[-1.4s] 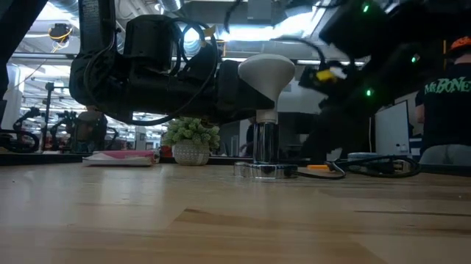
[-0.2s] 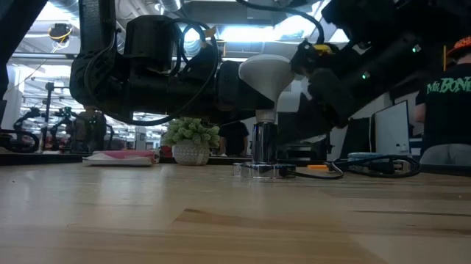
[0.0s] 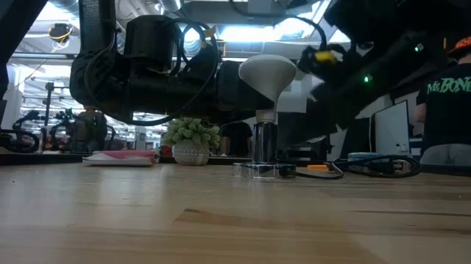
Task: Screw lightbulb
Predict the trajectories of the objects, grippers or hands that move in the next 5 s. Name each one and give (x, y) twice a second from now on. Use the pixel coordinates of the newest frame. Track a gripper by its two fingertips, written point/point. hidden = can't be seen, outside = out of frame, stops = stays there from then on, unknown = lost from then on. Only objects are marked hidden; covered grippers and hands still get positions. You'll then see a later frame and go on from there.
light blue round container: (364, 162) (364, 162) (365, 162) (366, 162) (366, 162) (366, 162) (367, 162) (369, 163) (372, 163) hidden (468, 165)
robot's right gripper: (289, 131)/(289, 131) (288, 154)/(288, 153) (293, 156)/(294, 156) (289, 141)/(290, 141) (286, 140)/(287, 139) (287, 151)/(287, 150) (290, 157)/(291, 157) (304, 151)/(304, 150) (335, 114)/(335, 113) (371, 159)/(371, 159) (418, 167)/(419, 166)

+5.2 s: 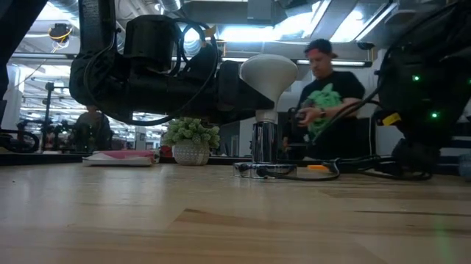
black bundled power cord: (377, 169) (380, 169) (386, 170) (400, 170) (394, 147) (388, 129) (404, 156) (415, 176) (417, 178) (412, 181) (405, 183)
robot's right gripper: (413, 164)/(413, 163) (396, 140)/(396, 140) (364, 152)/(364, 152) (388, 166)/(388, 167) (363, 104)/(362, 106) (349, 77)/(348, 79) (350, 77)/(350, 80) (390, 143)/(391, 144) (424, 163)/(425, 164) (397, 171)/(397, 172) (340, 147)/(341, 148)

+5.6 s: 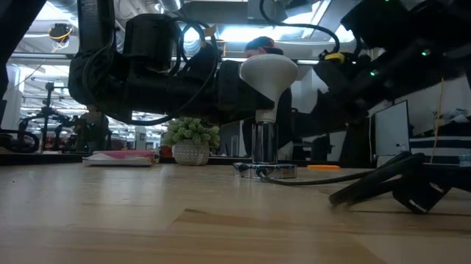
white light bulb: (268, 85) (269, 84) (265, 84) (263, 84) (264, 83) (267, 82) (269, 82) (269, 82) (262, 83) (250, 86) (240, 87)
black bundled power cord: (405, 183) (405, 183) (405, 183) (405, 183) (405, 183) (397, 183) (389, 183) stops
robot's left gripper: (267, 116)/(274, 112) (266, 120)/(273, 117) (262, 120)/(269, 118) (261, 122)/(269, 119) (261, 122)/(269, 119) (259, 124)/(267, 121) stops
robot's right gripper: (299, 125)/(300, 125) (297, 125)/(297, 125) (288, 113)/(289, 113) (291, 122)/(291, 123) (294, 161)/(294, 161) (300, 164)/(300, 165) (300, 151)/(300, 152) (302, 92)/(303, 92) (292, 65)/(292, 66) stops

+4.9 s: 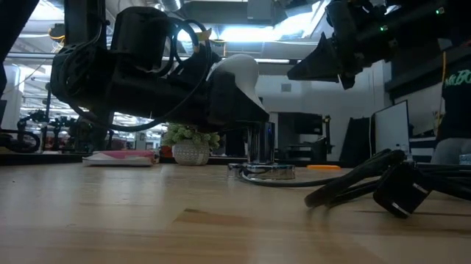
white light bulb: (241, 87) (240, 84) (242, 81) (242, 81) (243, 81) (247, 83) (251, 82) (255, 81) (255, 80) (255, 76) (260, 70)
robot's left gripper: (257, 124)/(269, 121) (258, 122)/(268, 120) (260, 121)/(267, 120) (260, 121)/(267, 120) (260, 121)/(267, 120) (257, 120)/(268, 118) (259, 101)/(271, 96) (260, 101)/(270, 97) (260, 102)/(270, 98) (261, 93)/(271, 89) (266, 85)/(277, 81)
robot's right gripper: (291, 64)/(291, 64) (291, 65)/(292, 66) (286, 47)/(286, 47) (257, 9)/(258, 10) (243, 41)/(244, 41) (252, 52)/(252, 53) (257, 56)/(257, 57) (263, 54)/(264, 54) (269, 42)/(269, 42) (296, 63)/(297, 64) (315, 85)/(315, 85)

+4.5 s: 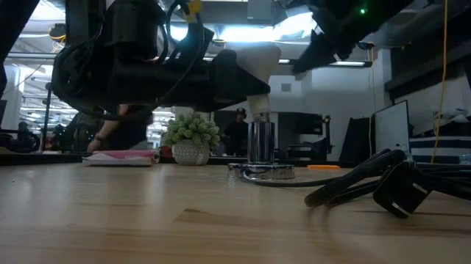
white light bulb: (255, 76) (260, 70) (264, 68) (262, 76) stops
robot's left gripper: (261, 93)/(271, 89) (266, 85)/(277, 81) (266, 84)/(276, 81) (263, 99)/(273, 96) (262, 102)/(272, 99) (261, 104)/(271, 101) (261, 104)/(271, 102) (261, 107)/(270, 105) (258, 114)/(268, 112) stops
robot's right gripper: (296, 63)/(297, 64) (315, 85)/(315, 85) (323, 102)/(323, 102) (313, 93)/(313, 94) (309, 106)/(309, 106) (296, 128)/(296, 128) (294, 162)/(294, 161) (291, 162)/(291, 162) (290, 161)/(290, 161) (286, 114)/(287, 114) (296, 51)/(296, 52)

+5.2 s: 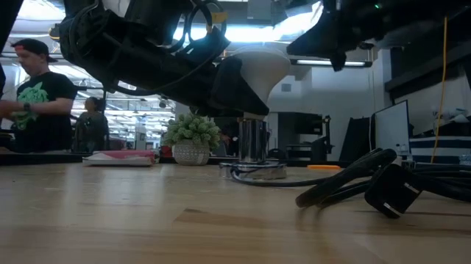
white light bulb: (259, 78) (260, 79) (258, 80) (258, 80) (258, 80) (259, 80) (260, 80) (257, 83) (257, 81) (259, 77) (252, 43)
black bundled power cord: (382, 183) (382, 183) (382, 183) (382, 183) (382, 183) (382, 183) (381, 183) (376, 182) (363, 178) stops
robot's left gripper: (259, 113)/(267, 112) (258, 114)/(267, 113) (258, 114)/(267, 113) (258, 114)/(267, 112) (259, 113)/(267, 112) (259, 113)/(267, 112) (259, 112)/(268, 111) (257, 117)/(266, 115) (262, 109)/(271, 105) (264, 103)/(273, 100) (257, 75)/(267, 69)
robot's right gripper: (290, 38)/(291, 39) (301, 39)/(301, 41) (272, 45)/(273, 47) (270, 47)/(270, 48) (270, 47)/(270, 49) (270, 45)/(270, 47) (274, 35)/(274, 36) (296, 40)/(297, 41) (297, 44)/(297, 45) (299, 48)/(299, 49) (302, 57)/(302, 58)

